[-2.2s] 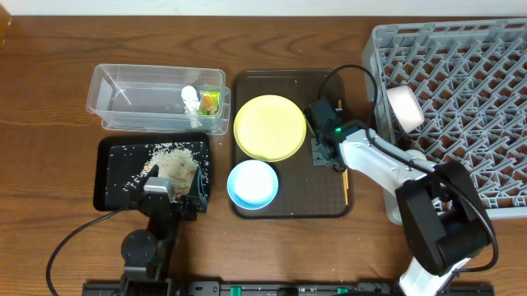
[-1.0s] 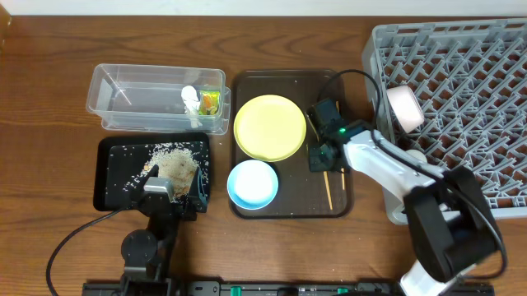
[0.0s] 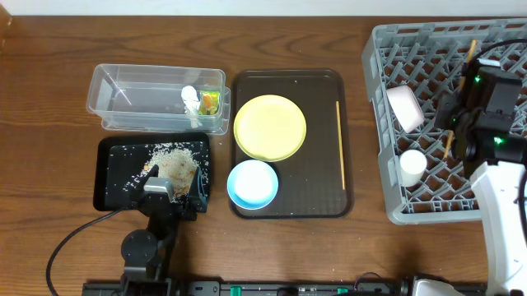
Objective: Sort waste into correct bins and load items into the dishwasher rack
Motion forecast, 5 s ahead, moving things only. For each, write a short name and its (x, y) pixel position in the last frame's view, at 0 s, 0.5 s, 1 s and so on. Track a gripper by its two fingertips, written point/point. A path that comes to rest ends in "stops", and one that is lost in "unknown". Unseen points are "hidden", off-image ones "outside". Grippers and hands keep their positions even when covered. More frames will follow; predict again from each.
wooden chopstick: (459, 99) (445, 137) hidden (441, 134) (441, 134) hidden (441, 134) stops
wooden chopstick: (340, 146) (340, 146) (340, 146) (340, 146) (334, 147) (398, 97) (476, 81) (444, 117) (437, 110) stops
robot's right gripper: (460, 100)/(460, 100) (441, 111)/(458, 111) (342, 136)/(355, 132) (334, 155)/(344, 154) (336, 158)/(336, 158) (377, 119)/(377, 119) (467, 104)/(467, 104) (446, 124)/(459, 126) (438, 156)/(439, 156) (448, 160)/(448, 160) (460, 158)/(462, 159)

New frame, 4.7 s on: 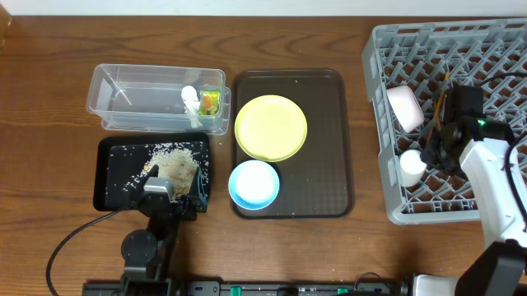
light blue bowl: (254, 184) (254, 184) (254, 184) (254, 184) (254, 184) (259, 183) (313, 161) (380, 132) hidden (471, 101) (467, 104)
robot's right gripper: (449, 164)/(449, 164) (453, 151)/(455, 153) (446, 159)/(446, 159) (450, 147)/(452, 148) (311, 159)/(326, 156) (276, 177)/(278, 177) (318, 163)/(318, 163) (489, 126)/(489, 126) (495, 110)/(495, 110) (491, 101)/(491, 101) (482, 101)/(482, 101)

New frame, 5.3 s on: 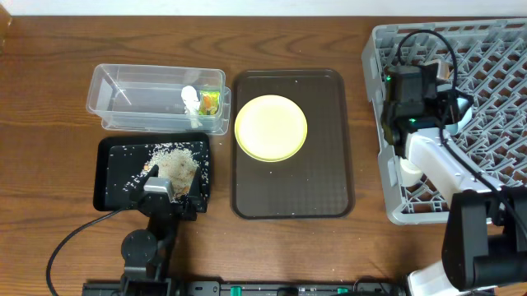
light blue bowl: (455, 109) hidden (439, 140) (439, 140) (439, 140) (439, 140) (439, 140) (439, 140) (439, 140) hidden hidden
yellow plate: (270, 127) (270, 127) (270, 127) (270, 127) (273, 135) (373, 108) (463, 86) (497, 98) (486, 98) (481, 110) (480, 113)
robot's right gripper: (456, 102)/(471, 99) (446, 99)/(473, 97) (348, 120)/(376, 116) (288, 146)/(308, 145) (308, 142)/(308, 143) (367, 110)/(367, 110) (524, 98)/(524, 98) outside (498, 98)/(521, 91) (420, 99)/(455, 92) (287, 139)/(324, 118)

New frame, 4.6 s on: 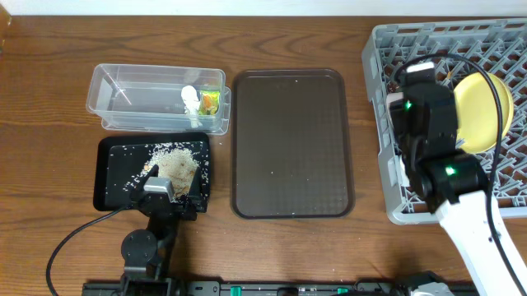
robot's right gripper: (397, 102)/(430, 96) (280, 141)/(316, 118) (298, 143)/(334, 124) (362, 187)/(409, 157) (352, 188)/(395, 167) (344, 187)/(385, 167) stops

